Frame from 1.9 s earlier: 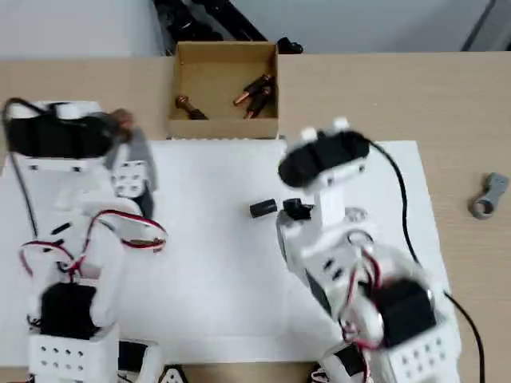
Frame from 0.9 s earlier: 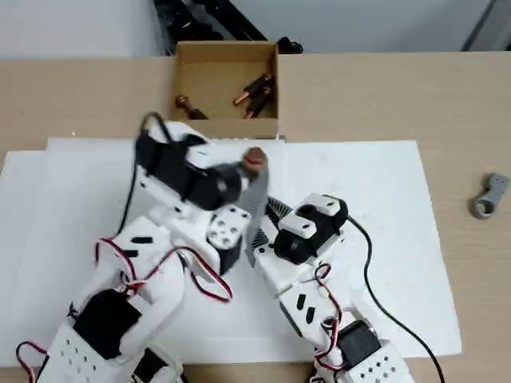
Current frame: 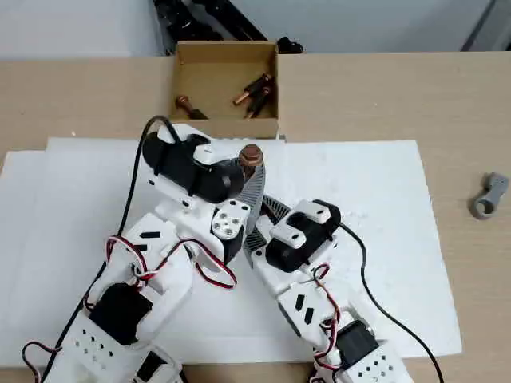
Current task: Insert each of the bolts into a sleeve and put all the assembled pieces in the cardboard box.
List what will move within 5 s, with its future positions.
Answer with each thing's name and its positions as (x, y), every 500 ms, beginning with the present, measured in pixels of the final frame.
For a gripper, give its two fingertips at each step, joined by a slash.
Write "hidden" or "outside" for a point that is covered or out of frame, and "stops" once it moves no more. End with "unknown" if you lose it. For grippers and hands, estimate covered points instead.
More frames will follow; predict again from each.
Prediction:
copper bolt: (251, 163) (232, 149) (231, 148) (236, 150) (240, 152) (246, 155) (253, 160) (259, 160) (265, 160) (265, 143) (255, 100)
black sleeve: hidden (252, 198) (252, 197) (254, 199) (256, 201) (257, 203) hidden hidden hidden (266, 151) (255, 107)
left gripper: (244, 162)/(263, 164) (224, 148)/(245, 148) (224, 147)/(245, 147) (228, 149)/(250, 149) (233, 150)/(255, 151) (239, 153)/(260, 155) (247, 159)/(264, 161) (229, 148)/(253, 152) (212, 137)/(242, 142) (189, 148)/(220, 158) (157, 192)/(182, 213)
right gripper: (248, 203)/(264, 195) (242, 199)/(257, 186) (242, 199)/(257, 184) (243, 199)/(259, 186) (245, 200)/(261, 187) (246, 200)/(262, 188) (248, 201)/(264, 189) (251, 186)/(270, 175) (255, 171)/(276, 160) (253, 146)/(275, 137) (244, 105)/(264, 99)

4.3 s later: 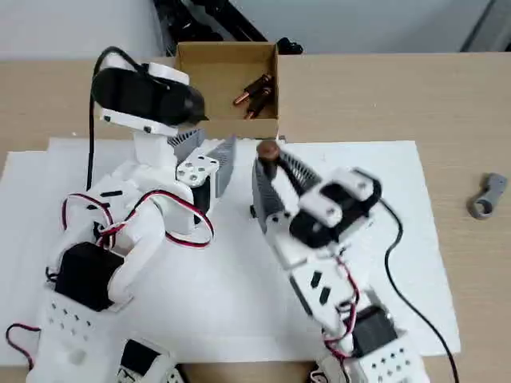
copper bolt: (269, 160) (259, 117) (249, 75) hidden hidden hidden (248, 92) hidden hidden hidden hidden
black sleeve: (270, 168) (259, 124) (249, 81) hidden hidden hidden (245, 102) hidden hidden hidden hidden
copper bolt: hidden hidden hidden hidden (137, 243) (137, 243) (137, 243) (137, 242) (138, 241) (135, 233) (112, 194)
left gripper: (201, 130)/(236, 136) (170, 174)/(197, 191) (138, 219)/(159, 246) (129, 231)/(143, 264) (128, 232)/(136, 267) (128, 231)/(131, 262) (128, 230)/(129, 256) (132, 232)/(133, 253) (136, 234)/(137, 249) (134, 228)/(136, 239) (111, 192)/(115, 202)
right gripper: (257, 162)/(279, 152) (248, 121)/(269, 114) (238, 81)/(258, 76) (237, 78)/(256, 74) (239, 85)/(258, 81) (243, 90)/(262, 86) (245, 95)/(265, 91) (241, 97)/(265, 92) (238, 99)/(265, 92) (235, 99)/(265, 92) (237, 94)/(267, 87)

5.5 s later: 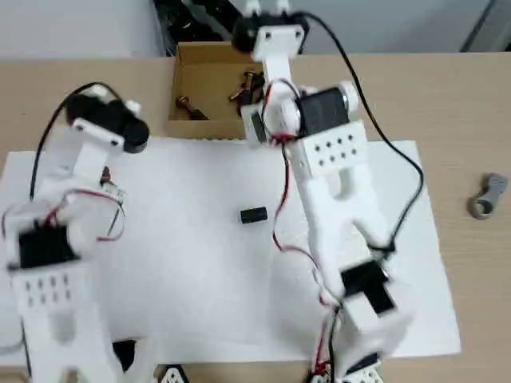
copper bolt: (99, 177) hidden (59, 215) (62, 215) (65, 215) (65, 215) (65, 215) (65, 215) (65, 215) hidden hidden
black sleeve: (254, 215) (254, 215) (254, 215) (254, 216) hidden hidden hidden hidden (247, 139) (273, 118) (266, 137)
white paper sheet: (148, 234) (148, 234) (148, 234) (148, 234) (146, 234) (142, 235) (138, 235) (133, 235) (141, 231) stops
left gripper: (93, 176)/(107, 182) (62, 202)/(79, 202) (50, 212)/(67, 209) (52, 213)/(69, 210) (55, 214)/(72, 212) (55, 214)/(72, 213) (55, 214)/(72, 213) (55, 214)/(72, 213) (55, 214)/(72, 213) (53, 210)/(70, 209) (66, 197)/(83, 195)
right gripper: (249, 117)/(276, 109) (280, 160)/(305, 152) (284, 188)/(293, 163) (263, 212)/(256, 179) (250, 223)/(241, 195) (246, 221)/(239, 200) (241, 218)/(236, 202) (234, 213)/(229, 197) (244, 168)/(250, 154) (265, 133)/(284, 126) (254, 154)/(277, 148)

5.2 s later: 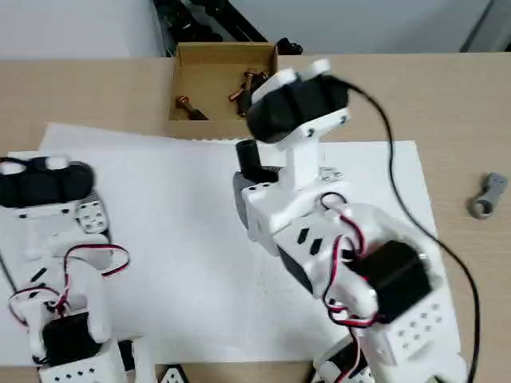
copper bolt: hidden hidden hidden (216, 114) (224, 109) (209, 111) (232, 114) (236, 117) (240, 120) (241, 136) (238, 154)
black sleeve: (249, 159) (232, 163) (236, 164) (240, 166) (241, 168) (240, 169) hidden hidden hidden hidden (239, 168)
left gripper: (75, 190)/(92, 188) (118, 180)/(136, 179) (164, 148)/(183, 144) (209, 116)/(231, 110) (217, 110)/(239, 105) (202, 111)/(227, 105) (224, 112)/(249, 111) (227, 114)/(252, 116) (231, 118)/(254, 120) (232, 132)/(255, 135) (224, 148)/(264, 160)
right gripper: (237, 175)/(261, 168) (221, 171)/(243, 162) (224, 174)/(245, 162) (228, 178)/(248, 162) stops

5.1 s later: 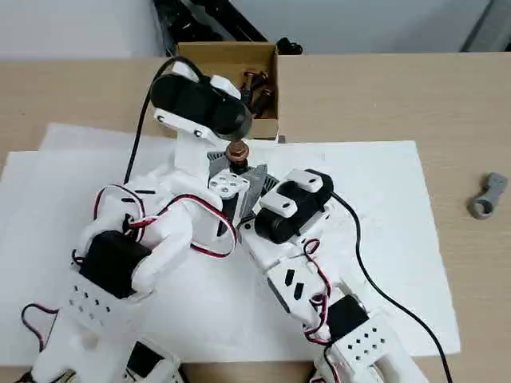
copper bolt: (238, 157) hidden hidden hidden hidden (208, 98) (205, 101) stops
black sleeve: (239, 168) (237, 135) (234, 102) (232, 69) (229, 84) (214, 112) stops
left gripper: (223, 152)/(266, 165) (174, 156)/(207, 165) (125, 161)/(147, 166) (76, 165)/(88, 166) (77, 167)/(88, 168) (77, 167)/(88, 168) (81, 195)/(91, 195) (102, 201)/(111, 201) (113, 197)/(121, 197) (116, 199)/(124, 199) (106, 209)/(114, 208)
right gripper: (228, 179)/(248, 165) (225, 144)/(245, 133) (223, 110)/(243, 101) (221, 75)/(241, 69) (218, 89)/(239, 83) (221, 76)/(251, 72) (230, 76)/(259, 70) (262, 108)/(288, 102) (322, 155)/(339, 152) (330, 213)/(340, 209) (324, 241)/(333, 238)

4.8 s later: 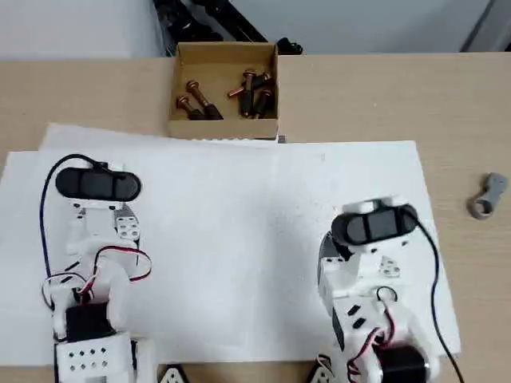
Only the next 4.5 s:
left gripper: (116, 202)/(124, 202) (90, 219)/(98, 218) (102, 227)/(110, 226) stops
right gripper: (327, 235)/(335, 231) (321, 251)/(330, 248) (318, 268)/(326, 266) stops

